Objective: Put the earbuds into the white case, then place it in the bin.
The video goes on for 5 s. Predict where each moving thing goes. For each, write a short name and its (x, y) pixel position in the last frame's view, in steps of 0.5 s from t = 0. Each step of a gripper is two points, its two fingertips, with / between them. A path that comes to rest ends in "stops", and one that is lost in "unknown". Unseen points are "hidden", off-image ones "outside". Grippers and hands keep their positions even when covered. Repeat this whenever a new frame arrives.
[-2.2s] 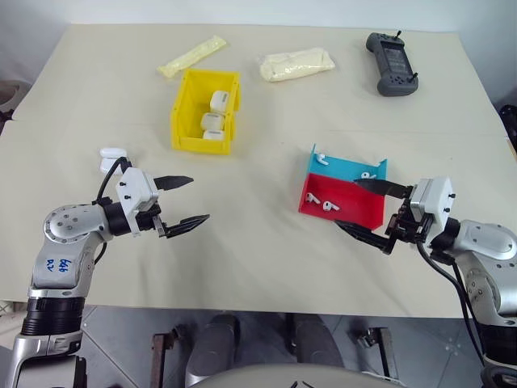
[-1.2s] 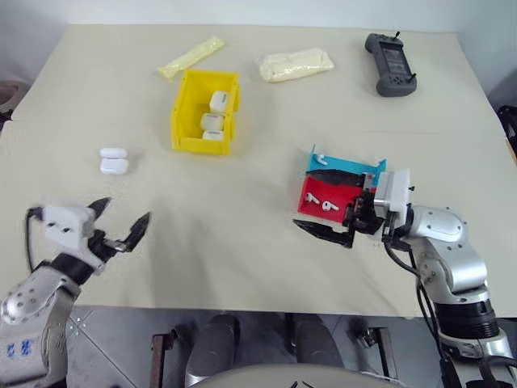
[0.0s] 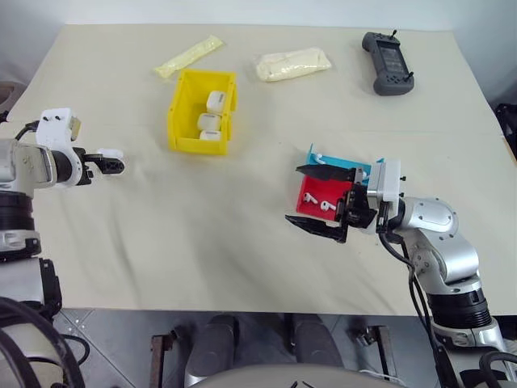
white earbud charging case: (114, 161) (114, 161) (114, 161) (127, 162) (215, 198) (274, 202) (308, 197) (294, 192) (293, 192) (290, 195) (288, 195)
left gripper: (90, 158)/(123, 167) (94, 161)/(124, 168) (98, 164)/(126, 170) (116, 166)/(141, 171) (208, 189)/(228, 215) (268, 188)/(284, 224) (303, 180)/(317, 221) (289, 177)/(304, 215) (288, 178)/(303, 216) (285, 182)/(301, 219) (284, 181)/(299, 218)
right gripper: (296, 168)/(284, 216) (295, 167)/(283, 213) (295, 165)/(282, 210) (300, 166)/(287, 213) (351, 166)/(332, 210) (396, 181)/(372, 220) (414, 194)/(388, 230) (351, 188)/(334, 223) (339, 196)/(327, 227) (337, 197)/(328, 216) (336, 200)/(330, 214)

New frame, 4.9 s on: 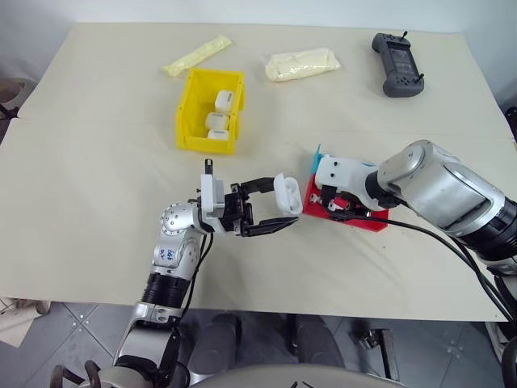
white earbud charging case: (288, 195) (288, 195) (289, 194) (290, 193) (291, 186) (290, 188) (289, 190) (290, 188) (287, 186) (274, 190) (271, 184)
white earbud: (336, 208) hidden hidden (329, 160) (309, 165) (299, 168) (294, 171) (295, 174) (292, 176) (278, 181) (276, 175)
left gripper: (284, 181)/(299, 218) (284, 181)/(300, 218) (285, 182)/(300, 219) (286, 182)/(300, 218) (287, 176)/(302, 211) (286, 178)/(301, 213) (285, 181)/(298, 215) (285, 178)/(299, 213) (282, 175)/(298, 211) (270, 180)/(285, 213) (267, 174)/(284, 206)
right gripper: (337, 199)/(330, 215) (334, 205)/(331, 211) (333, 179)/(328, 188) (328, 153)/(322, 164) (310, 157)/(301, 167) (300, 160)/(291, 170) (295, 159)/(286, 173) (308, 153)/(295, 179) (353, 156)/(333, 196) (412, 184)/(389, 220) (406, 161)/(387, 197)

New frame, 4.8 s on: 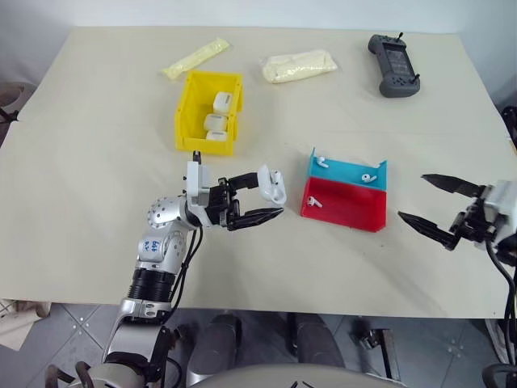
white earbud charging case: (271, 186) (271, 180) (275, 185) (276, 185) (276, 183) (276, 182) (279, 181) (279, 177) (282, 174) (284, 181) (284, 184)
white earbud: (276, 177) (275, 171) (279, 176) (280, 175) (280, 173) (279, 172) (283, 170) (283, 167) (287, 165) (289, 172) (288, 175)
white earbud: (368, 176) (372, 179) (374, 179) (373, 179) (372, 178) (369, 171) (360, 140) (335, 153) (310, 167) (297, 176) (292, 185)
left gripper: (267, 176)/(284, 209) (267, 171)/(284, 202) (270, 176)/(288, 208) (271, 176)/(290, 206) (270, 174)/(290, 204) (270, 173)/(291, 203) (273, 172)/(293, 202) (274, 170)/(292, 199) (277, 168)/(295, 197) (280, 175)/(296, 204) (280, 178)/(296, 207)
right gripper: (421, 176)/(397, 213) (383, 139)/(371, 175) (366, 154)/(372, 185) (366, 164)/(374, 185) (367, 169)/(371, 183) (367, 167)/(368, 174) (359, 135)/(356, 146) (338, 147)/(331, 156) (313, 160)/(307, 168) (300, 170)/(294, 179) (298, 177)/(292, 190)

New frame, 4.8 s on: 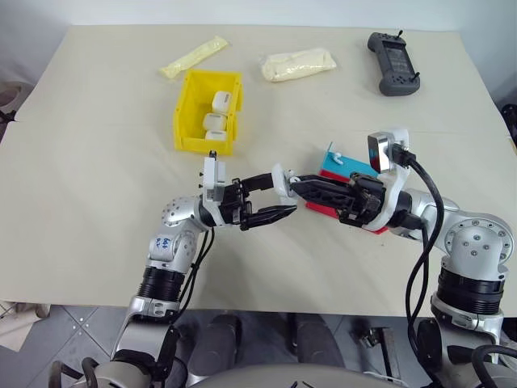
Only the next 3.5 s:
white earbud charging case: (285, 185) (281, 183) (275, 190) (275, 207) (281, 197) (248, 154) (205, 94) (209, 115)
white earbud: (289, 175) (286, 174) (280, 183) (275, 196) hidden hidden hidden hidden
white earbud: (293, 183) (289, 187) (283, 197) (277, 208) hidden hidden hidden hidden
left gripper: (281, 179)/(297, 208) (278, 177)/(293, 206) (272, 183)/(284, 212) (272, 196)/(279, 225) (277, 186)/(286, 215) (240, 148)/(259, 168) (194, 95)/(221, 104) (197, 114)/(224, 133)
right gripper: (296, 177)/(290, 186) (299, 178)/(296, 195) (296, 186)/(295, 201) (280, 198)/(279, 202) (294, 201)/(293, 205) (329, 176)/(317, 195) (350, 144)/(323, 180) (347, 144)/(321, 181)

